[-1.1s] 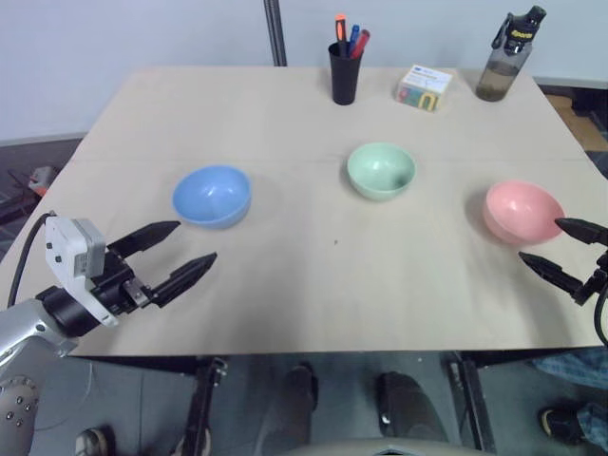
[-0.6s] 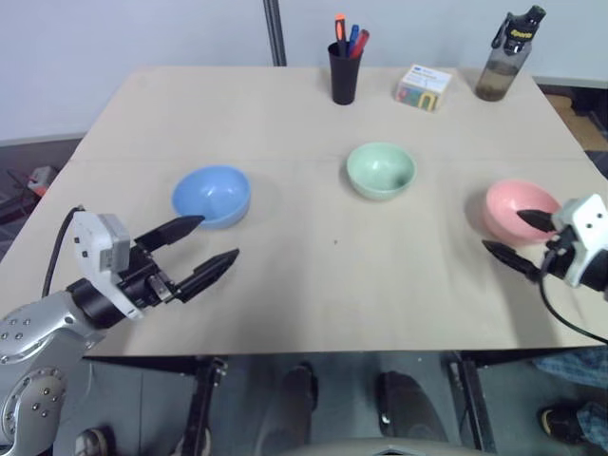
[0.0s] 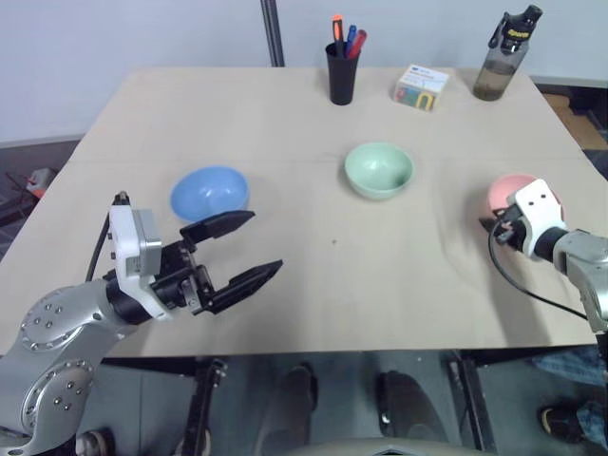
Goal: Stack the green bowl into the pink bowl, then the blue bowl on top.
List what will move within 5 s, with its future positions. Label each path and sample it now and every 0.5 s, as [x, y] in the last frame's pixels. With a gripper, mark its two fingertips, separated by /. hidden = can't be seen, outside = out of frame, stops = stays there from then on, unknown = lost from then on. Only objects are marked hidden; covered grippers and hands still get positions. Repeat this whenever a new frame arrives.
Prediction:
pink bowl: [524, 205] [472, 207] [368, 235] [359, 235] stops
green bowl: [379, 171] [379, 171] [379, 171] [377, 171] [367, 174] [363, 196] [359, 217] [357, 230] stops
blue bowl: [210, 197] [210, 197] [210, 197] [208, 197] [199, 199] [199, 199] [199, 199] [199, 199] [200, 196] [232, 185] [341, 172]
left gripper: [255, 213]/[283, 261] [260, 215]/[287, 263] [257, 215]/[285, 262] [245, 219]/[276, 262] [223, 221]/[257, 256] [218, 214]/[255, 246] [212, 207]/[252, 237] [192, 197]/[236, 219] [201, 197]/[229, 210] [239, 196]/[262, 209] [337, 195]/[353, 211]
right gripper: [492, 211]/[478, 219] [453, 223]/[439, 230] [359, 245]/[351, 265] [371, 188]/[363, 236] [380, 172]/[373, 207] [369, 189]/[367, 228] [358, 205]/[362, 249] [355, 192]/[352, 247] [382, 185]/[366, 238] [415, 199]/[391, 249] [467, 231]/[437, 276]

